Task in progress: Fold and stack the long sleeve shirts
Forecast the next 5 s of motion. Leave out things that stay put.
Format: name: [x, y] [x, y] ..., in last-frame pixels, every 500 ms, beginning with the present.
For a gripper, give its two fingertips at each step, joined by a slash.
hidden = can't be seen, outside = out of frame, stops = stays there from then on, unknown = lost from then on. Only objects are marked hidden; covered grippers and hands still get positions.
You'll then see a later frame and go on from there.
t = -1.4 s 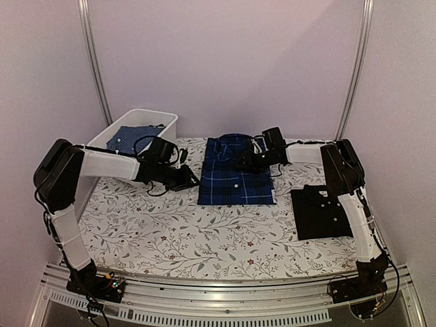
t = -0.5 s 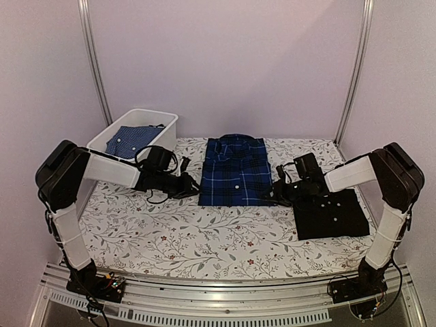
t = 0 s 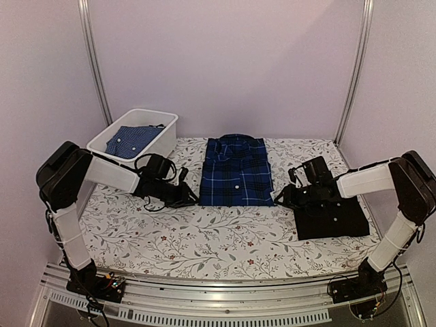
blue plaid shirt: [236, 173] [236, 173] [236, 173] [237, 176] [238, 182] [238, 187] [235, 193] [235, 187] [236, 201] [238, 210] [236, 194]
robot's left gripper: [195, 203]/[198, 201] [196, 205]/[200, 203] [197, 205]/[201, 203] [197, 205]/[202, 203] [202, 207]/[203, 207] [199, 215]/[200, 215] [191, 235]/[192, 235] [197, 162]/[197, 162] [203, 188]/[203, 188] [200, 186]/[200, 186] [199, 172]/[200, 172]
robot's right gripper: [274, 201]/[282, 204] [276, 206]/[282, 207] [271, 203]/[277, 205] [271, 203]/[276, 204] [272, 204]/[273, 204] [276, 218]/[276, 218] [279, 232]/[279, 232] [266, 156]/[266, 156] [264, 186]/[264, 186] [275, 191]/[275, 191] [270, 172]/[270, 172]

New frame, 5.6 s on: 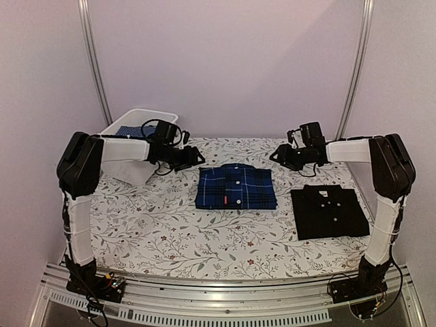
blue plaid shirt: [236, 188] [236, 188] [237, 186] [238, 185] [238, 185] [241, 183] [242, 194] [241, 206] [241, 211] stops
robot's left gripper: [191, 165]/[204, 161] [210, 168]/[211, 168] [221, 183]/[221, 182] [219, 183]/[221, 182] [219, 181]/[220, 180] [209, 183]/[214, 181] [206, 202]/[212, 200] [207, 220]/[212, 219] [208, 221]/[214, 220] [201, 215]/[207, 213] [195, 218]/[203, 215]
robot's right gripper: [270, 158]/[280, 163] [238, 172]/[244, 173] [236, 168]/[242, 169] [238, 163]/[249, 164] [230, 177]/[244, 176] [231, 174]/[250, 174] [229, 194]/[250, 190] [233, 203]/[256, 198] [234, 227]/[259, 223] [232, 215]/[259, 211] [234, 222]/[260, 217]

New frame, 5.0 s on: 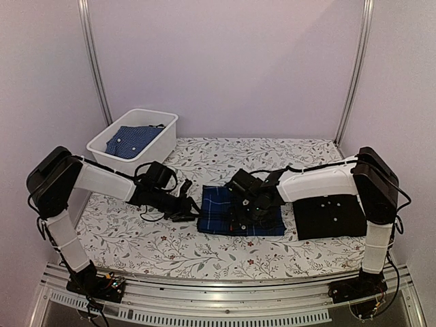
blue plaid shirt: [241, 211] [241, 211] [243, 210] [243, 210] [243, 209] [232, 213] [219, 212] [211, 208] [195, 194] [185, 173] [224, 186]
robot's left gripper: [195, 218]/[203, 215] [200, 216]/[208, 213] [204, 214]/[211, 210] [201, 211]/[210, 206] [206, 207]/[212, 205] [197, 213]/[198, 212] [185, 206]/[186, 206] [179, 198]/[180, 198] [169, 186]/[169, 186] [176, 140]/[176, 140] [258, 173]/[268, 168]
robot's right gripper: [234, 222]/[260, 217] [246, 207]/[272, 205] [274, 210]/[288, 210] [276, 214]/[285, 214] [274, 214]/[282, 214] [266, 213]/[277, 213] [253, 206]/[259, 206] [251, 212]/[256, 212] [233, 210]/[238, 209] [203, 206]/[214, 205] [271, 182]/[288, 185]

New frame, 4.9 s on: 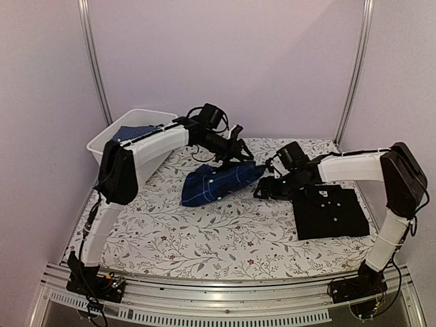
blue plaid shirt: [219, 183] [231, 191] [231, 191] [232, 192] [225, 200] [227, 206] [227, 206] [227, 206] [227, 204] [228, 201] [229, 206]
robot's left gripper: [244, 163]/[252, 158] [231, 159]/[244, 154] [186, 200]/[198, 197] [193, 203]/[199, 203] [193, 220]/[194, 220] [176, 218]/[188, 215] [175, 199]/[183, 196] [186, 194]/[191, 192] [192, 184]/[192, 184] [198, 174]/[198, 174] [199, 185]/[204, 184]
robot's right gripper: [253, 196]/[270, 197] [269, 188]/[284, 191] [259, 200]/[272, 201] [263, 212]/[270, 212] [261, 215]/[262, 215] [258, 210]/[271, 210] [252, 180]/[263, 182] [247, 185]/[257, 186] [253, 184]/[254, 184] [261, 180]/[262, 180] [270, 194]/[272, 194]

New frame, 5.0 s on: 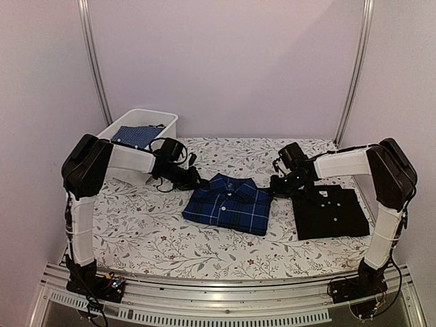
blue plaid shirt: [229, 206] [228, 203] [229, 202] [229, 202] [229, 202] [229, 202] [229, 202] [229, 202] [228, 202] [198, 203] [196, 203]
robot's left gripper: [199, 186]/[204, 185] [192, 168]/[201, 166] [203, 193]/[210, 191] [217, 190]/[223, 187] [222, 200]/[228, 198] [213, 180]/[221, 178] [186, 208]/[194, 204] [189, 215]/[198, 211] [194, 212]/[194, 212] [162, 207]/[162, 207] [150, 204]/[159, 202]
robot's right gripper: [270, 194]/[272, 194] [269, 197]/[274, 198] [259, 180]/[268, 180] [253, 169]/[263, 169] [253, 206]/[262, 206] [257, 192]/[271, 193] [265, 195]/[277, 197] [266, 199]/[279, 200] [268, 198]/[281, 200] [279, 200]/[293, 201] [292, 211]/[305, 212]

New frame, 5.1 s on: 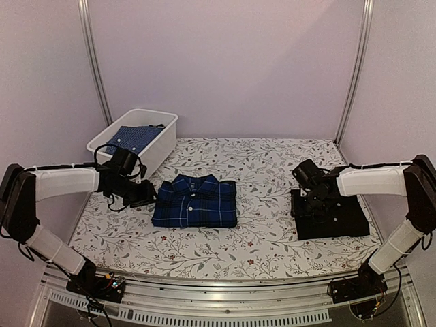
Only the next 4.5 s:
blue plaid shirt: [196, 203] [196, 203] [196, 203] [196, 203] [196, 203] [196, 203] [196, 203] [196, 203] [203, 190] [242, 198]
black folded shirt: [329, 213] [323, 213] [303, 212] [284, 212] stops
robot's left gripper: [148, 203]/[159, 200] [148, 191]/[159, 188] [150, 189]/[161, 186] [149, 192]/[160, 189] [149, 195]/[160, 192] [152, 204]/[164, 200] [162, 203]/[169, 200] [169, 203]/[169, 202] [178, 180]/[179, 180] [215, 186]/[215, 186]
robot's right gripper: [292, 212]/[305, 213] [294, 216]/[302, 216] [266, 211]/[268, 211] [247, 217]/[250, 216] [234, 210]/[249, 209] [230, 197]/[243, 198] [225, 202]/[236, 202] [225, 200]/[226, 200] [232, 187]/[232, 187] [268, 190]/[269, 190]

